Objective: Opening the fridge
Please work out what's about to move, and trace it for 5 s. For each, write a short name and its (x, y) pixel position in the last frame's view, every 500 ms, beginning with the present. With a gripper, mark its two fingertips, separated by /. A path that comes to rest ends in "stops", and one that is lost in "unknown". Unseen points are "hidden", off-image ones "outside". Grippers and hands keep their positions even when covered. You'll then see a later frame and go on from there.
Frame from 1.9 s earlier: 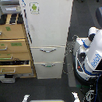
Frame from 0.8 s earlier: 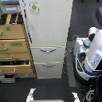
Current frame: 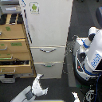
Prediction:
robot's right gripper: (43, 77)/(47, 87) (44, 67)/(49, 75) (43, 61)/(49, 67) (42, 57)/(48, 62) (39, 49)/(46, 53) (31, 42)/(39, 43) (31, 39)/(39, 39) (28, 33)/(35, 33) (25, 29)/(32, 29) (28, 32)/(34, 32) (29, 34)/(33, 34)

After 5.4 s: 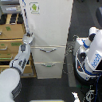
white fridge door: (47, 20) (47, 20) (47, 20) (46, 21) (46, 23) (45, 25) (45, 26) (45, 27) (46, 28) (46, 29) (47, 29)
robot's right gripper: (28, 32)/(31, 32) (28, 32)/(31, 32) (29, 33)/(30, 33) (28, 34)/(30, 34) (29, 39)/(30, 40) (28, 42)/(29, 43) (29, 44)/(30, 45) (14, 41)/(15, 43) outside outside outside

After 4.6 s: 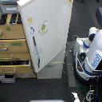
white fridge door: (46, 29) (47, 30) (48, 30) (57, 32) (68, 35) (79, 37) (83, 37) (85, 36) (86, 35) stops
robot's right gripper: outside outside (16, 41)/(22, 45) (39, 40)/(45, 45) (52, 41)/(57, 48) (57, 44)/(61, 52) (62, 48)/(67, 58) (66, 54)/(72, 65) (56, 54)/(63, 64) (52, 55)/(58, 64) (56, 58)/(61, 67)

